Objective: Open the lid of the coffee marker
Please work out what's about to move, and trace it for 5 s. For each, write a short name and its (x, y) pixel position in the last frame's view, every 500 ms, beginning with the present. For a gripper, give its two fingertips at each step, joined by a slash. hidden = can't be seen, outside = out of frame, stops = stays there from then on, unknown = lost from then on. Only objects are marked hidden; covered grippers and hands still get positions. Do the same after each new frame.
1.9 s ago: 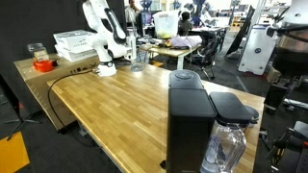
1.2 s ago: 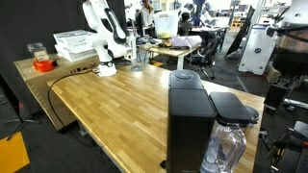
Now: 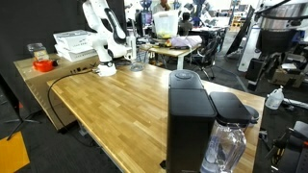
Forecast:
gripper: (266, 78)/(252, 88) (264, 75)/(250, 84) (248, 63)/(237, 69) (242, 63)/(231, 69) (242, 65)/(232, 70) (236, 58)/(227, 64) (231, 56)/(223, 62) (231, 56)/(223, 62) (221, 52)/(215, 53) (217, 50)/(214, 46) (216, 51)/(214, 46)

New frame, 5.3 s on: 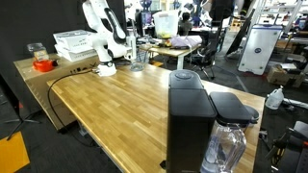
gripper: (212, 50)/(213, 42) (208, 41)/(215, 25) (207, 42)/(214, 26) (207, 41)/(215, 24) (204, 39)/(215, 17) (201, 40)/(212, 18) (201, 40)/(212, 18) (199, 45)/(208, 25) (197, 54)/(203, 36) (193, 52)/(195, 43) (192, 48)/(192, 47)

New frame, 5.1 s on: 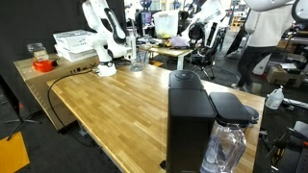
gripper: (192, 48)/(192, 48) (190, 53)/(190, 53) (189, 58)/(189, 58) (188, 60)/(188, 60) (188, 60)/(188, 60) (188, 65)/(188, 65) (188, 68)/(188, 68) (188, 68)/(188, 68) (189, 68)/(189, 68) (196, 71)/(196, 71) (198, 70)/(198, 70)

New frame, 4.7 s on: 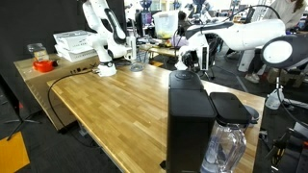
gripper: (198, 71)/(198, 71) (198, 71)/(198, 70) (198, 72)/(198, 72) (198, 76)/(198, 75) (198, 73)/(198, 73) (198, 77)/(198, 77) (198, 77)/(198, 77) (198, 77)/(198, 77) (198, 77)/(198, 77) (200, 77)/(200, 77) (200, 76)/(200, 76)

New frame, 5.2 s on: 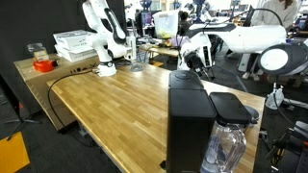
gripper: (200, 77)/(200, 76) (200, 77)/(200, 76) (200, 77)/(200, 77) (201, 78)/(201, 78) (201, 78)/(201, 78) (200, 78)/(200, 77) (200, 78)/(200, 77) (200, 78)/(200, 78) (200, 76)/(200, 76) (197, 75)/(197, 75) (183, 74)/(183, 74)

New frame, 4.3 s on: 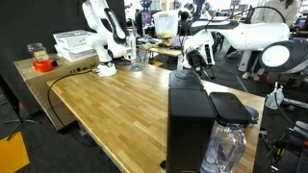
gripper: (200, 76)/(200, 76) (192, 74)/(192, 74) (175, 74)/(175, 74) (174, 74)/(174, 74) (174, 75)/(174, 75) (173, 78)/(173, 77) (175, 78)/(175, 78) (175, 75)/(175, 75) stops

